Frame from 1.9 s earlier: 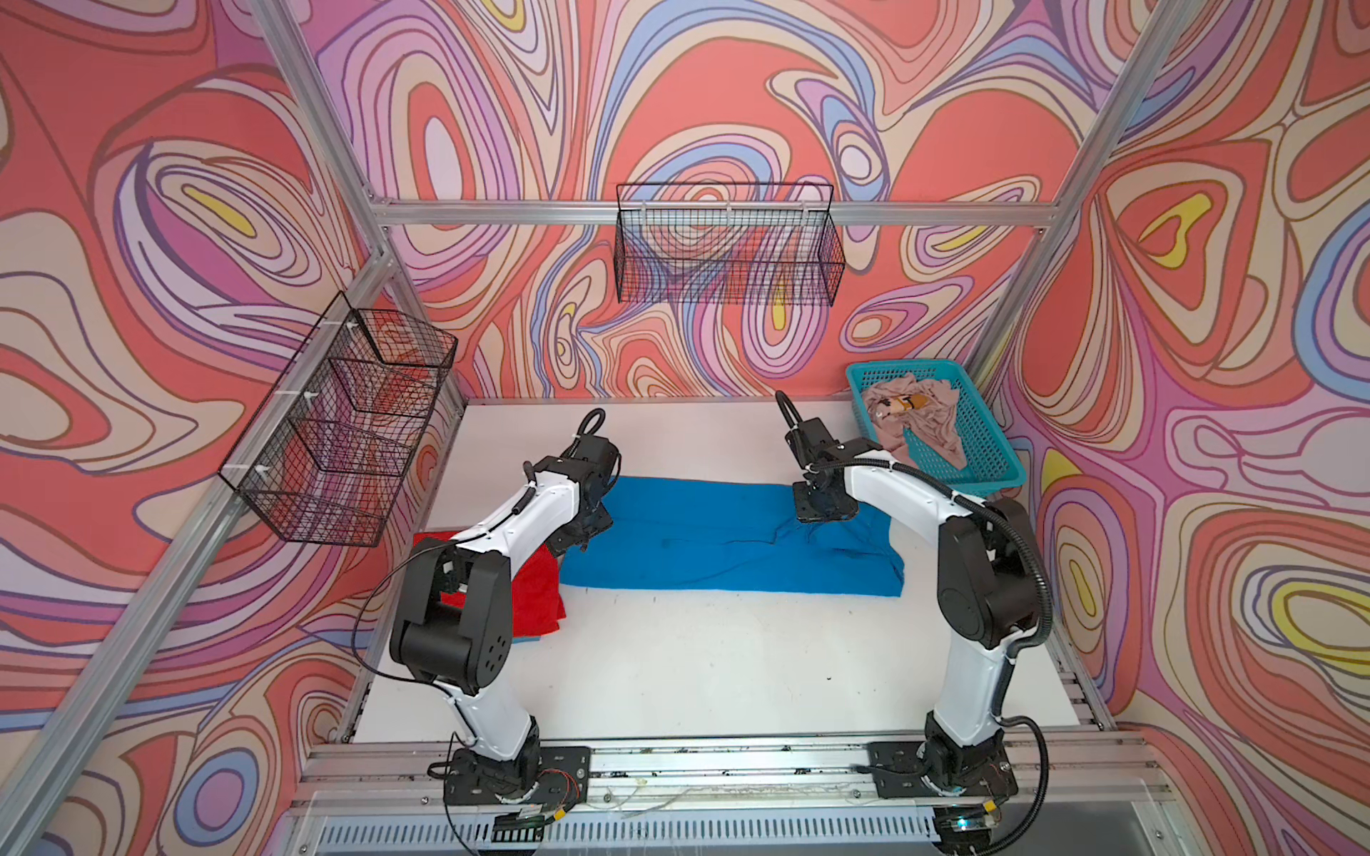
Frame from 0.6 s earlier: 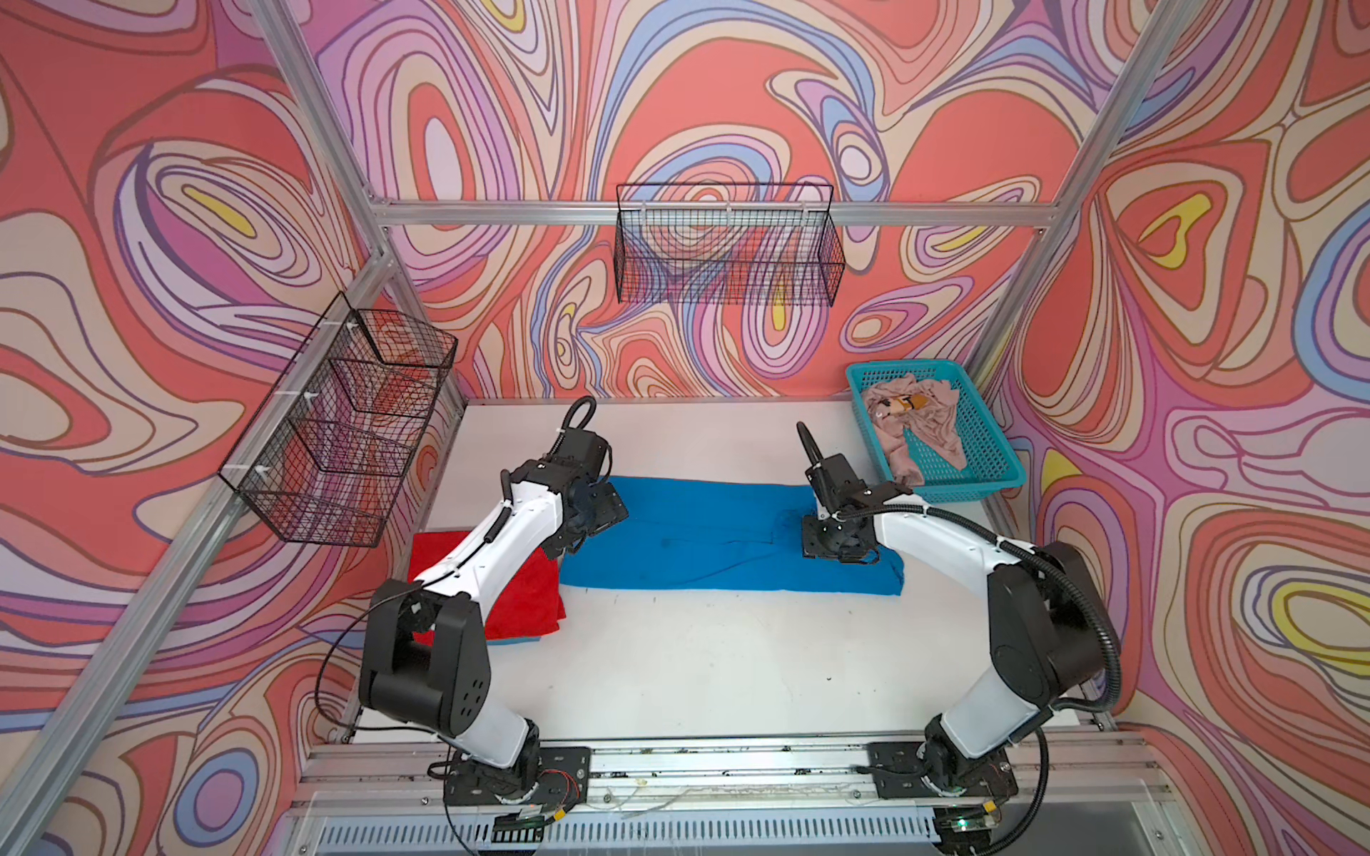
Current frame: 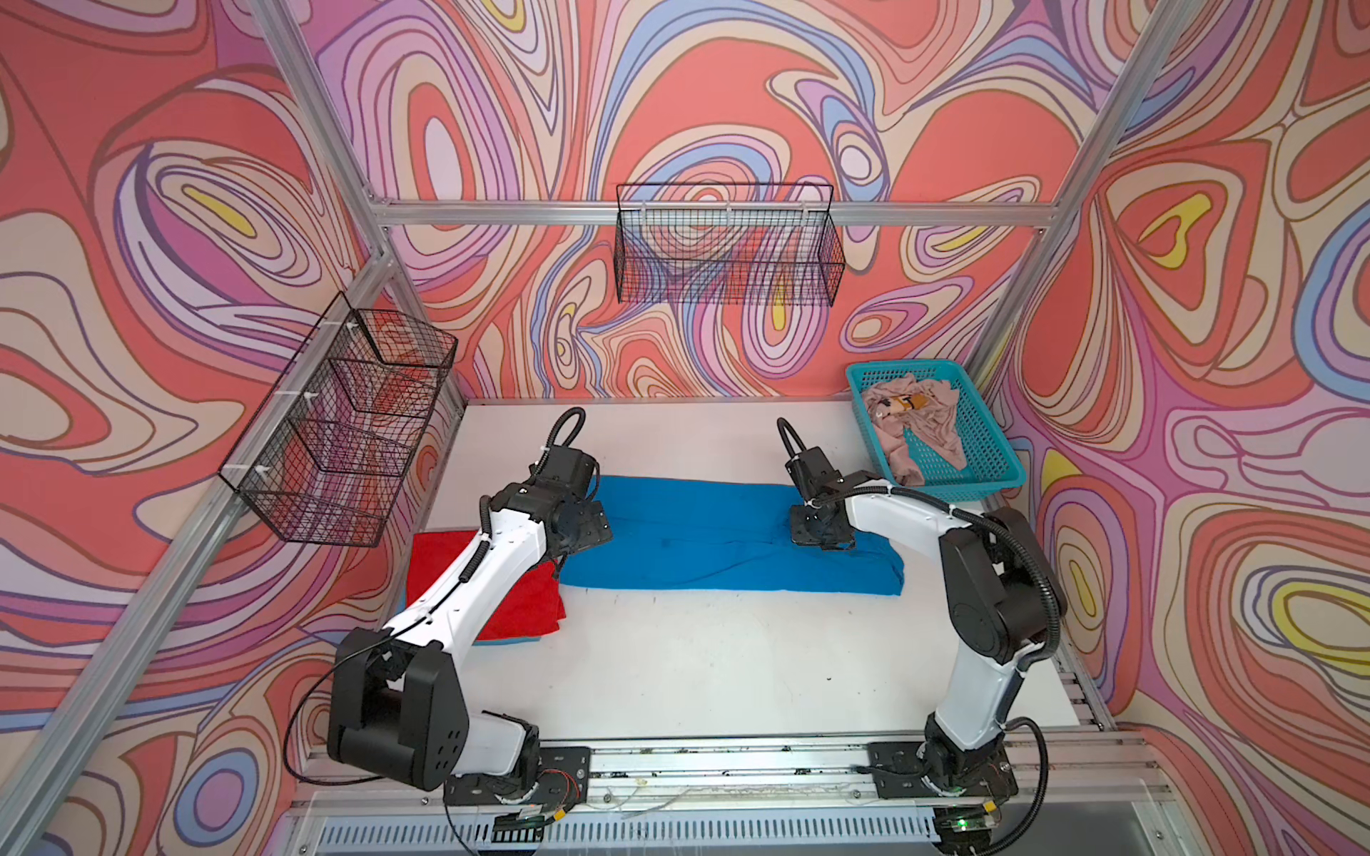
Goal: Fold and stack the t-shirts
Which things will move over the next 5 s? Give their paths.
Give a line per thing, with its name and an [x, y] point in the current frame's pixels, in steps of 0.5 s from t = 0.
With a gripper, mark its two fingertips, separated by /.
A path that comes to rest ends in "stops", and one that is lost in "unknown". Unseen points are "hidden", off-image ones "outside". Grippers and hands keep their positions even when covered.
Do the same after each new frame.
robot's left gripper: [540, 550]/[595, 530] [539, 550]/[593, 530] [540, 550]/[594, 530] [551, 553]/[603, 532] [585, 563]/[631, 538] [594, 587]/[639, 562] [598, 590]/[643, 564] [621, 600]/[667, 575] [667, 630]/[716, 608] [689, 669]/[741, 648] [664, 629]/[721, 612]
robot's right gripper: [810, 534]/[813, 534] [825, 511]/[825, 511] [831, 499]/[848, 497] [803, 523]/[821, 525] [813, 533]/[831, 535] [807, 525]/[825, 528] [799, 514]/[818, 516] [793, 496]/[811, 497] [789, 480]/[808, 479] [781, 471]/[802, 468] [789, 459]/[816, 458]

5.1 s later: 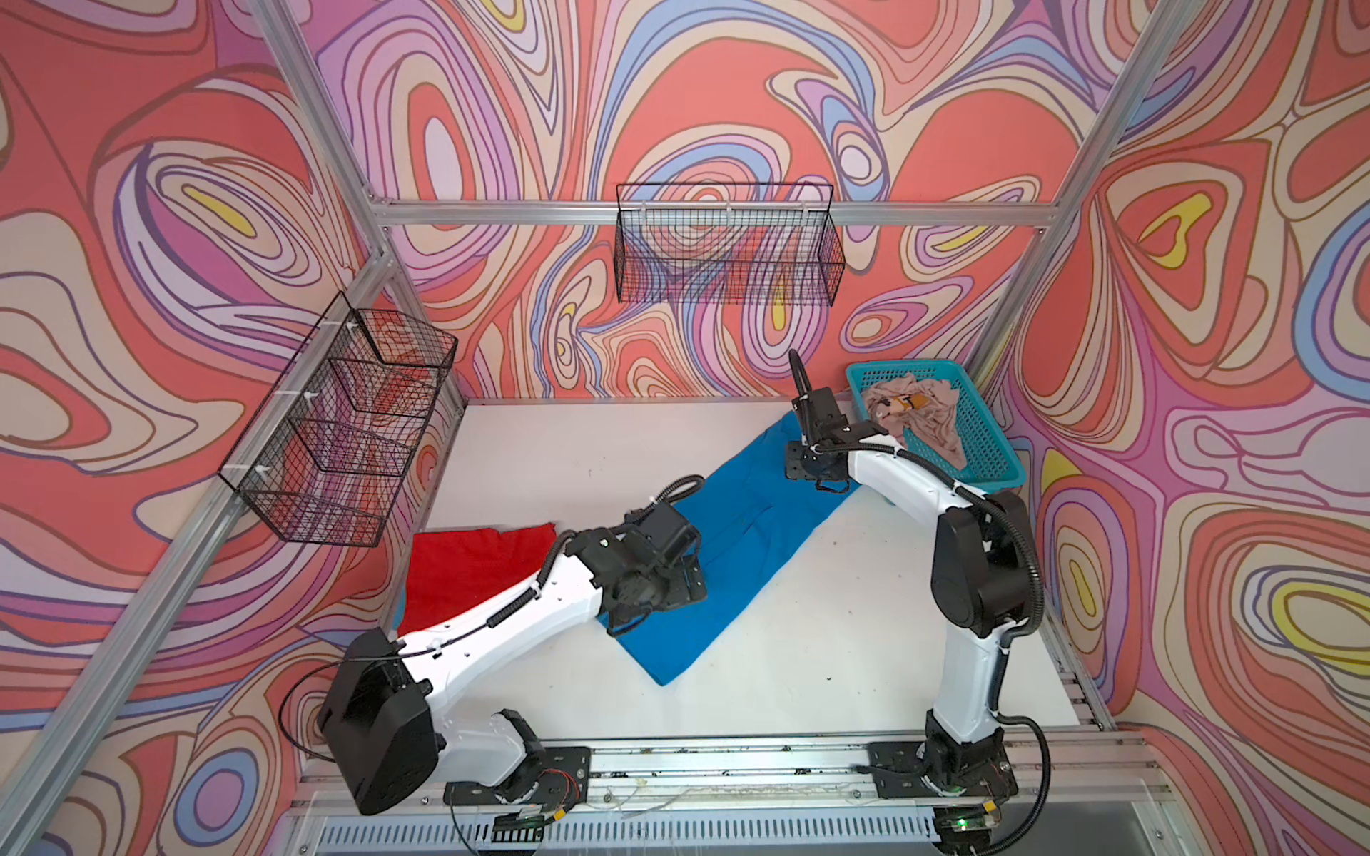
blue t-shirt: [715, 546] [712, 547] [709, 548] [726, 563] [728, 576] [728, 582] [726, 582] [726, 582] [749, 584] stops
robot's left gripper: [641, 605]/[697, 587] [607, 569]/[660, 556] [609, 598]/[659, 581] [638, 650]/[690, 633] [659, 692]/[713, 672] [691, 700]/[746, 680] [596, 636]/[648, 609] [588, 654]/[643, 631] [616, 674]/[668, 650] [633, 702]/[684, 679] [641, 726]/[684, 707]
robot's right gripper: [791, 465]/[819, 466] [797, 493]/[823, 496] [787, 485]/[812, 487] [771, 473]/[796, 473] [759, 478]/[785, 475] [756, 501]/[790, 499] [744, 659]/[770, 657] [745, 687]/[769, 688] [797, 676]/[823, 680] [814, 683]/[846, 689] [820, 706]/[851, 714]

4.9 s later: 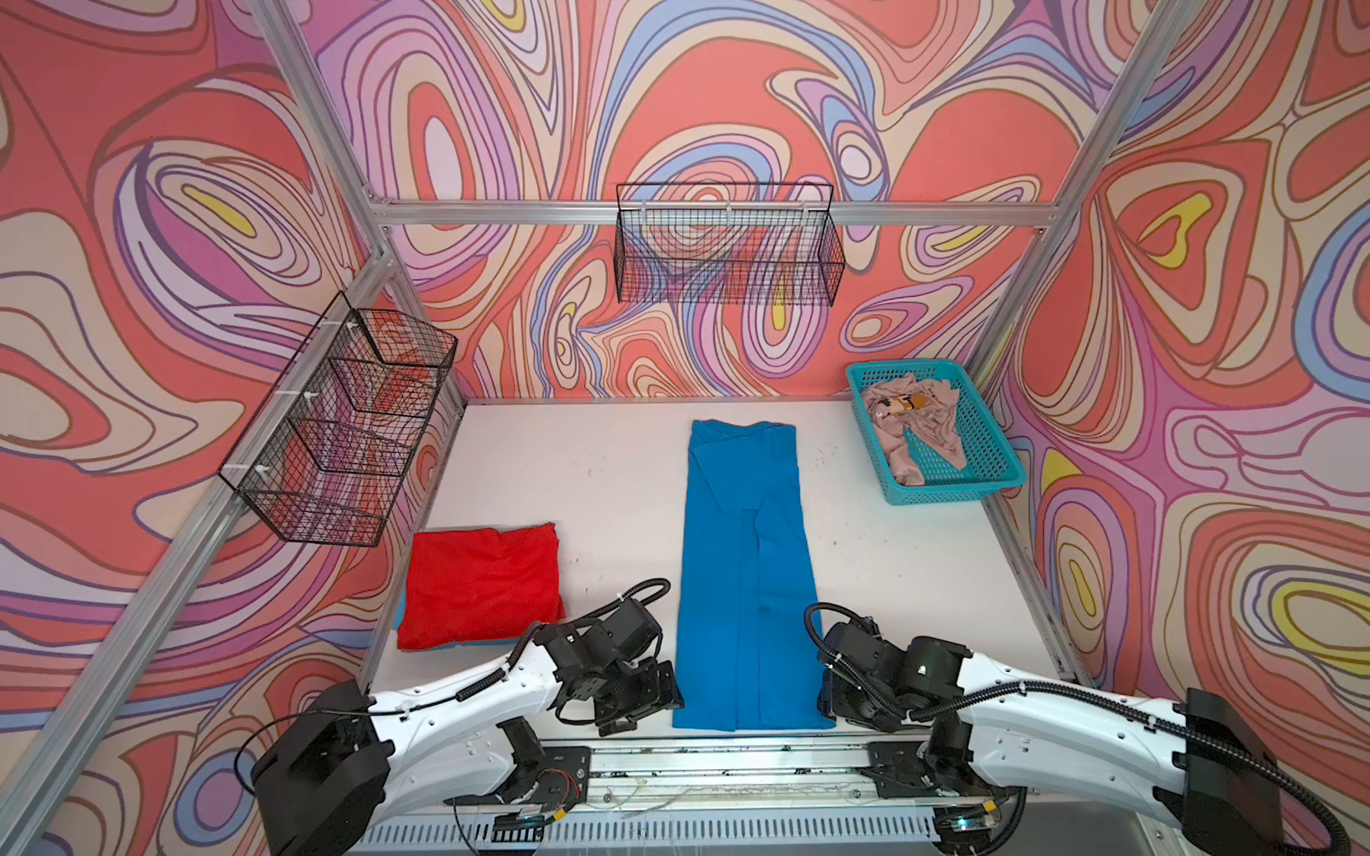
blue t-shirt: [749, 584] [749, 584] [749, 584] [749, 584] [749, 580] [748, 558] [747, 533] [748, 521] stops
robot's left gripper: [637, 725]/[681, 705] [654, 727]/[691, 711] [671, 723]/[696, 713] [681, 721]/[691, 716] [688, 710]/[690, 709] [690, 661]/[692, 661] [693, 602]/[694, 602] [700, 554]/[702, 553] [703, 530]/[704, 530] [703, 518]/[705, 517] [703, 515]/[704, 515]
robot's right gripper: [820, 704]/[852, 712] [813, 713]/[836, 719] [812, 714]/[825, 718] [814, 716]/[819, 717] [819, 711]/[819, 711] [811, 669]/[811, 669] [817, 601]/[817, 601] [816, 555]/[816, 555] [805, 533]/[805, 533] [802, 518]/[802, 518] [800, 514]/[800, 514]

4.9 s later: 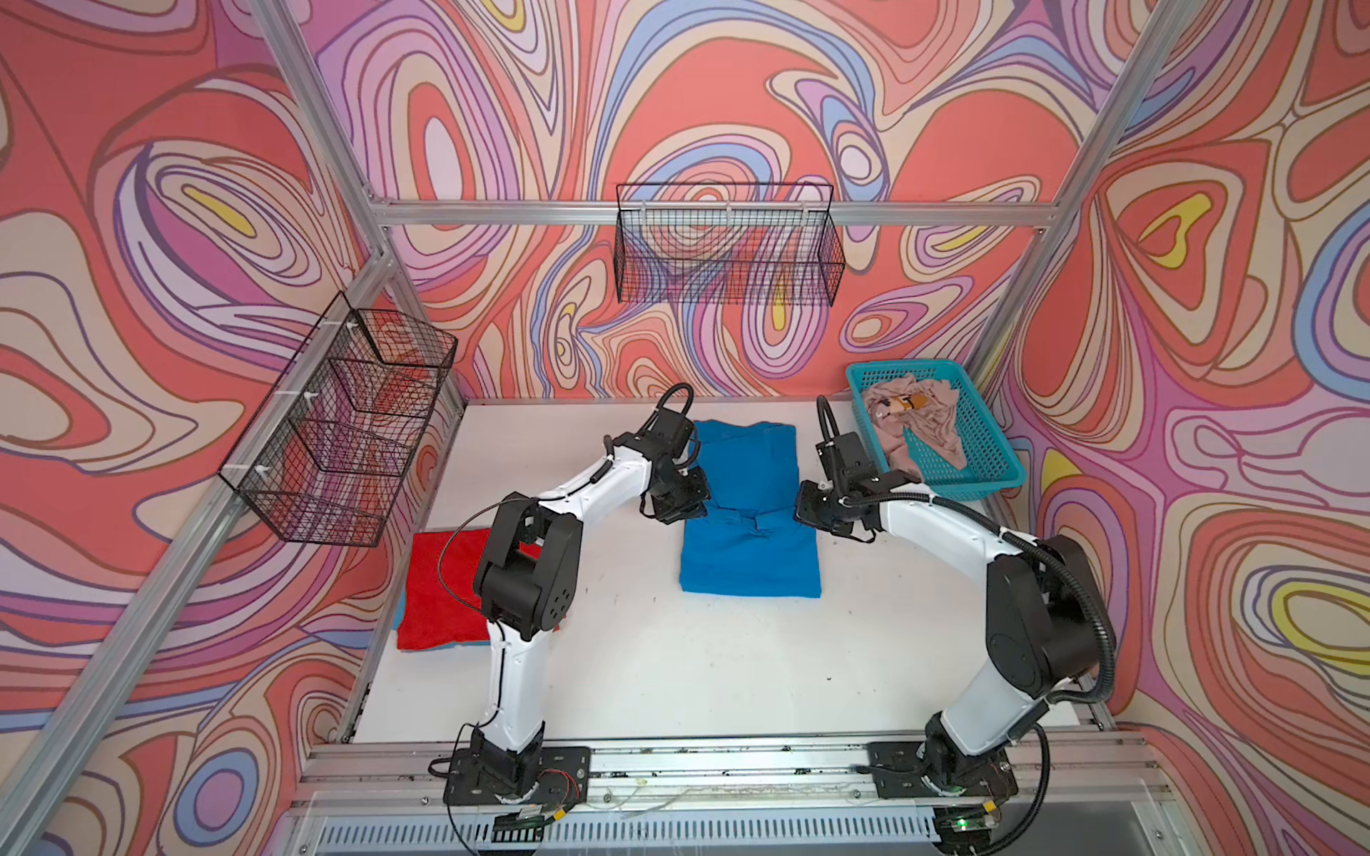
robot's left gripper: [705, 513]/[706, 512] [702, 517]/[703, 517] [699, 516]/[702, 514] [694, 519]/[717, 505] [691, 478]/[729, 454] [627, 508]/[666, 480] [605, 527]/[643, 497] [613, 527]/[649, 497] [673, 538]/[712, 512] [698, 564]/[736, 536] [694, 581]/[729, 554]
robot's right gripper: [800, 513]/[800, 513] [797, 515]/[797, 515] [795, 507]/[795, 507] [790, 501]/[796, 504] [780, 480]/[803, 488] [711, 519]/[730, 521] [696, 506]/[713, 508] [701, 477]/[720, 479] [757, 531]/[779, 533] [765, 556]/[786, 558] [769, 570]/[788, 575]

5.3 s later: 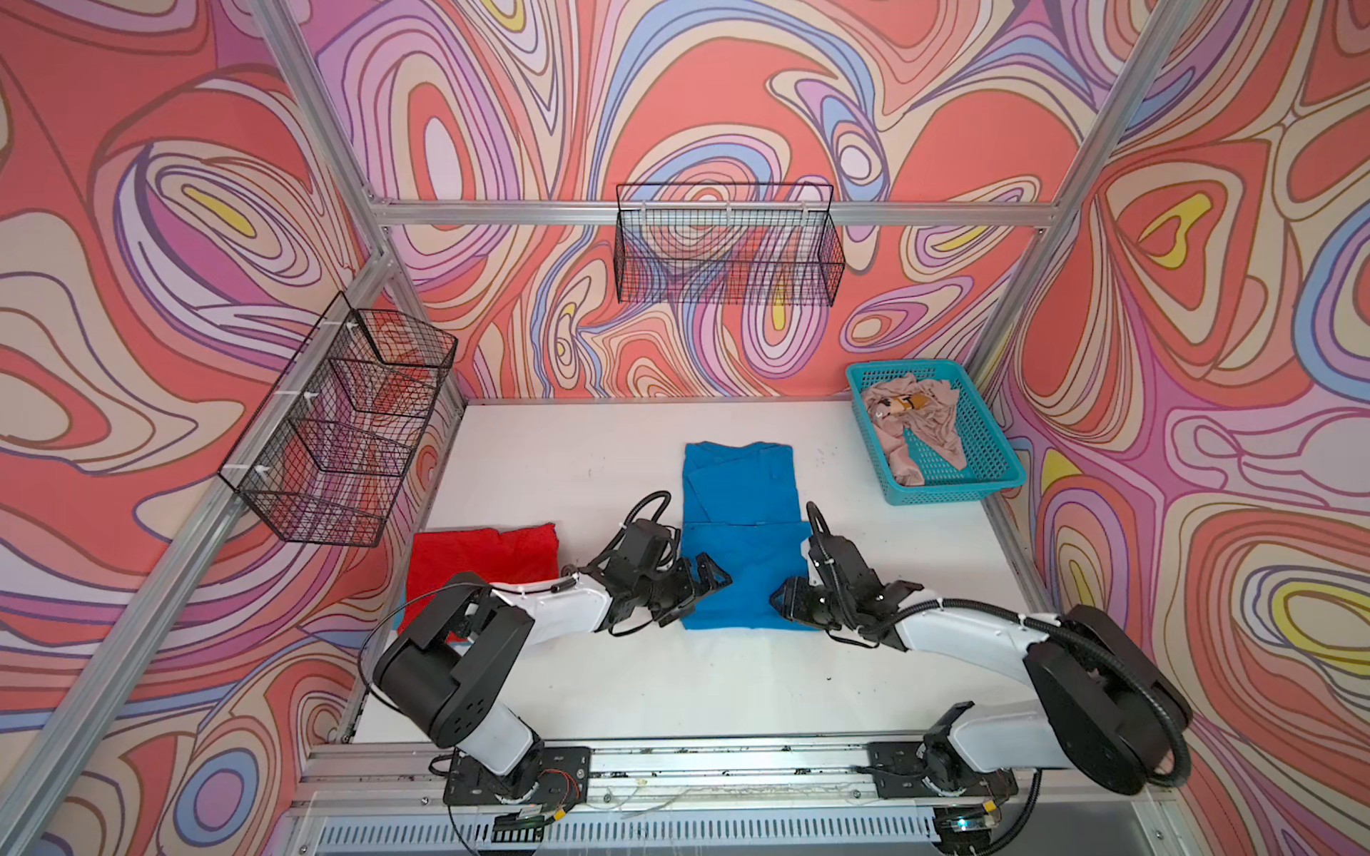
blue t-shirt: [745, 539] [734, 588] [719, 601] [719, 601] [719, 601] [719, 601] [719, 601] [719, 601] [719, 601] [722, 598] [723, 589]
robot's left gripper: [694, 610]/[729, 584] [673, 665]/[712, 642] [616, 695]/[666, 672] [601, 716]/[646, 699] [621, 706]/[655, 693] [635, 701]/[659, 691] [643, 700]/[658, 694] [648, 698]/[652, 696] [650, 697]/[651, 697] [652, 693]/[654, 692] [662, 666]/[664, 666]
robot's right gripper: [771, 601]/[790, 607] [798, 652]/[819, 662] [815, 665]/[843, 676] [784, 691]/[811, 698] [775, 690]/[797, 698] [777, 692]/[801, 700] [768, 696]/[793, 702] [776, 702]/[803, 707] [776, 705]/[786, 707] [789, 707]/[789, 707] [800, 676]/[800, 676]

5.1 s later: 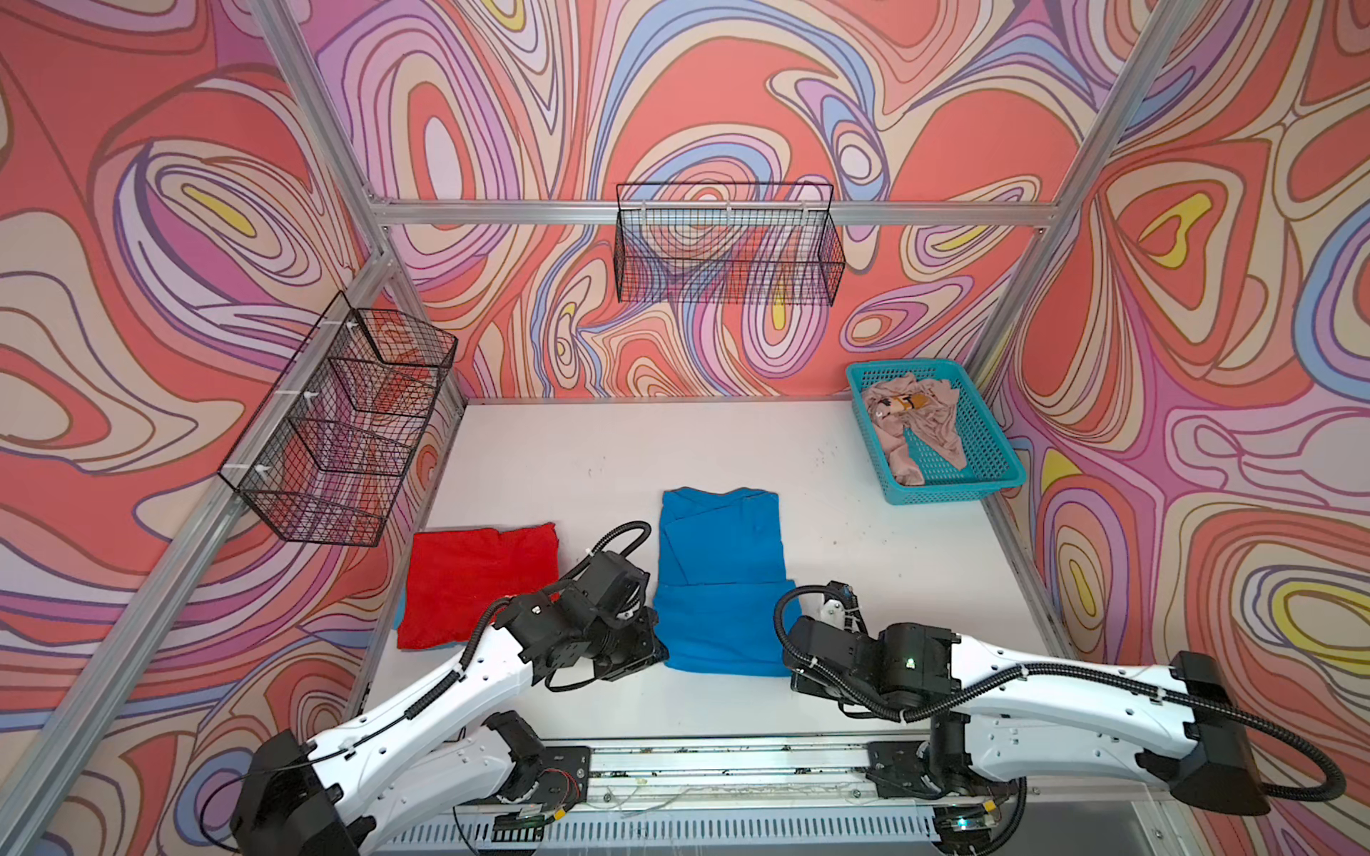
blue t-shirt: [723, 586] [721, 571] [721, 561] [723, 559] [722, 557] [721, 556] [720, 553] [718, 548] [717, 544] stops
robot's left gripper: [664, 656]/[666, 655] [665, 616]/[667, 616] [661, 598]/[663, 598] [664, 573]/[666, 572] [664, 549]/[665, 548] [663, 530]/[664, 529] [664, 517]/[665, 516] [667, 506]/[668, 505] [667, 503]/[669, 502] [672, 496]/[673, 495] [672, 485]/[684, 475]
robot's right gripper: [801, 666]/[801, 666] [806, 627]/[806, 627] [797, 589]/[797, 589] [796, 566]/[796, 566] [791, 542]/[791, 542] [782, 523]/[782, 523] [774, 509]/[774, 509] stops

